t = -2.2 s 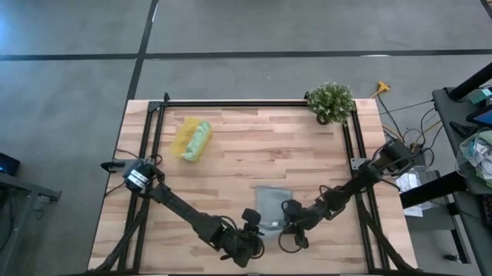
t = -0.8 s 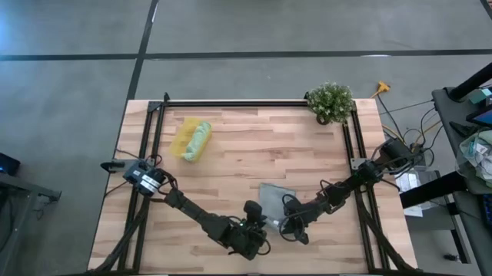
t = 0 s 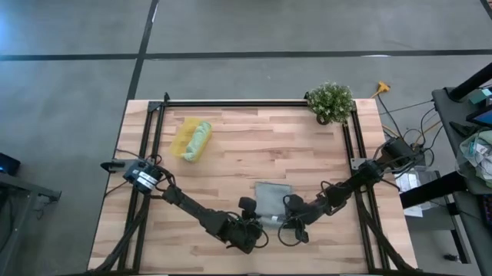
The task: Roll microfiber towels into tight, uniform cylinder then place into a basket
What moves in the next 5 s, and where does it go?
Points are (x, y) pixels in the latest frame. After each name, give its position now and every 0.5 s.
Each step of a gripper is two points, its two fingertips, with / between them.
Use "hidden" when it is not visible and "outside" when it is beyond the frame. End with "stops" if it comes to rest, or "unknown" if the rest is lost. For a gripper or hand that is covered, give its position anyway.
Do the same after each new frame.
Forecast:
gray microfiber towel: (273, 205) (272, 205) (272, 208) (270, 213) (270, 213) (270, 213) (270, 213) (269, 213) (267, 215) stops
robot's left gripper: (257, 216)/(256, 221) (256, 222)/(255, 223) (252, 225)/(252, 226) (249, 229)/(249, 229) (249, 229)/(249, 229) (249, 229)/(249, 229) (249, 229)/(249, 229) (249, 229)/(249, 229) (249, 230)/(249, 230) (246, 237)/(246, 237) (247, 238)/(247, 238)
robot's right gripper: (284, 226)/(284, 225) (287, 226)/(286, 223) (290, 224)/(289, 221) (294, 238)/(292, 238) (290, 237)/(288, 238) (289, 235)/(282, 238) (288, 234)/(280, 237) (283, 235)/(278, 236) (279, 236)/(279, 236) (278, 240)/(278, 240) (283, 234)/(283, 234)

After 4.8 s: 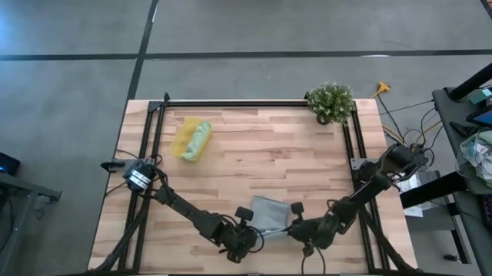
robot's left gripper: (247, 238)/(247, 238) (246, 241)/(246, 241) (248, 235)/(246, 240) (252, 238)/(250, 244) (257, 233)/(256, 240) (255, 232)/(254, 239) (253, 229)/(253, 232) (253, 226)/(253, 226) (253, 227)/(253, 227) stops
robot's right gripper: (283, 234)/(283, 234) (280, 235)/(280, 235) (280, 234)/(280, 234) (278, 231)/(278, 231) (278, 231)/(278, 231) (278, 231)/(278, 231) (278, 231)/(278, 231) (280, 235)/(280, 235) (284, 238)/(283, 234) (294, 245)/(291, 237) (288, 240)/(284, 240)

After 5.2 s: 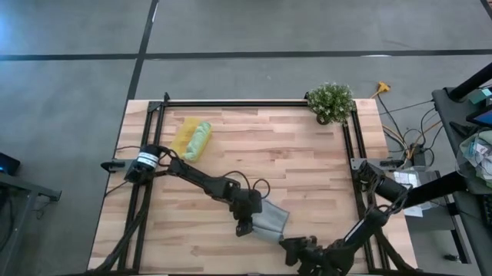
robot's left gripper: (251, 230)/(251, 230) (251, 230)/(251, 230) (251, 230)/(251, 230) (250, 234)/(250, 234) (252, 237)/(252, 237) (253, 232)/(253, 232) (257, 234)/(256, 236) (260, 224)/(257, 233) (260, 229)/(257, 238) (257, 230)/(253, 238) (264, 228)/(261, 236)
robot's right gripper: (285, 240)/(280, 242) (280, 234)/(275, 237) (276, 236)/(273, 236) (275, 244)/(275, 244) (281, 239)/(281, 239) (281, 242)/(281, 242) (281, 240)/(281, 240) (281, 238)/(281, 238) (281, 235)/(281, 235) stops

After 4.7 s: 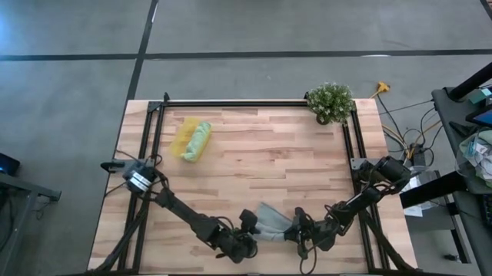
gray microfiber towel: (271, 225) (274, 223) (276, 224) (271, 236) stops
robot's left gripper: (260, 231)/(257, 239) (263, 227)/(261, 236) (264, 228)/(263, 228) (255, 241)/(255, 241) (256, 242)/(256, 242) (257, 242)/(257, 242) (257, 241)/(257, 241) (258, 240)/(258, 240) (265, 237)/(263, 242) (262, 239)/(259, 243) (261, 238)/(258, 242)
robot's right gripper: (280, 234)/(280, 234) (280, 235)/(280, 235) (281, 240)/(281, 240) (286, 248)/(285, 244) (290, 253)/(288, 250) (288, 244)/(284, 248) (280, 244)/(276, 248) (277, 249)/(277, 249) stops

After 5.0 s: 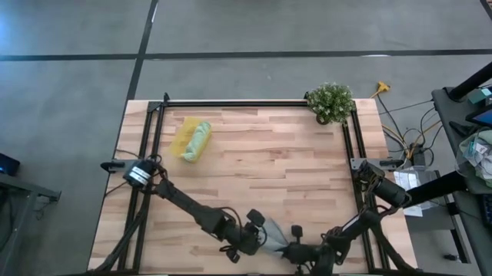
gray microfiber towel: (271, 237) (272, 235) (274, 235) (274, 235) (275, 235) (275, 234) (273, 233) (267, 229) (253, 206) (223, 160) (197, 132)
robot's left gripper: (261, 238)/(258, 242) (261, 236)/(258, 241) (261, 246)/(258, 250) (269, 236)/(267, 239) (272, 236)/(267, 244) (277, 227)/(270, 239) (274, 229)/(271, 237) (266, 226)/(266, 226) (248, 200)/(248, 200) (216, 142)/(216, 142) (185, 125)/(185, 125)
robot's right gripper: (277, 251)/(277, 251) (278, 250)/(278, 250) (280, 250)/(280, 250) (282, 245)/(282, 245) (281, 244)/(281, 244) (278, 241)/(278, 241) (274, 239)/(274, 239) (273, 238)/(273, 237) (286, 234)/(285, 226) (293, 241)/(292, 234) (292, 241)/(291, 235)

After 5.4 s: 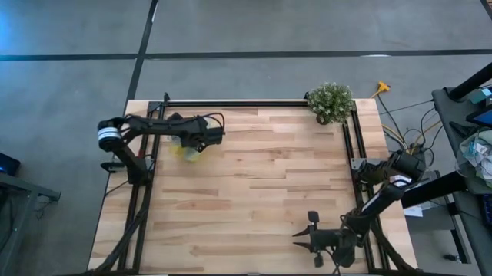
gray microfiber towel: (185, 138) (187, 140) (193, 140) (195, 140) stops
yellow basket: (191, 140) (191, 140) (198, 142) (202, 143) stops
rolled green towel: (198, 141) (198, 141) (204, 143) (208, 144) stops
robot's left gripper: (184, 129)/(185, 129) (186, 137)/(187, 138) (196, 148)/(197, 148) (199, 147)/(200, 148) (196, 138)/(203, 142) (194, 141)/(201, 144) (194, 141)/(195, 141) (197, 141)/(198, 141) (195, 136)/(201, 139) (192, 129)/(198, 132) (193, 139)/(199, 142)

